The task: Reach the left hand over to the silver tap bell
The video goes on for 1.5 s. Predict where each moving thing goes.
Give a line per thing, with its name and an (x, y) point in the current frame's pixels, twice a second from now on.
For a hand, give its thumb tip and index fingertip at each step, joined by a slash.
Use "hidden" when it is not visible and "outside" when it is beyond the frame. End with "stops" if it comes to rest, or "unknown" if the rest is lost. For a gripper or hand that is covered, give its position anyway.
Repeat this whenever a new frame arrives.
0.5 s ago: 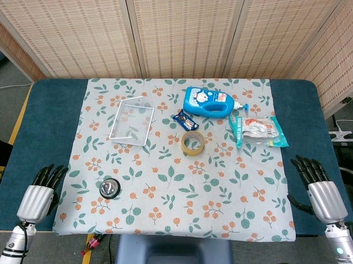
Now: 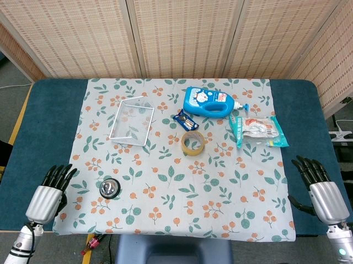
left robot hand: (64, 194)/(76, 169) (91, 193)/(105, 170) (106, 197)/(120, 176) (110, 199)/(123, 179)

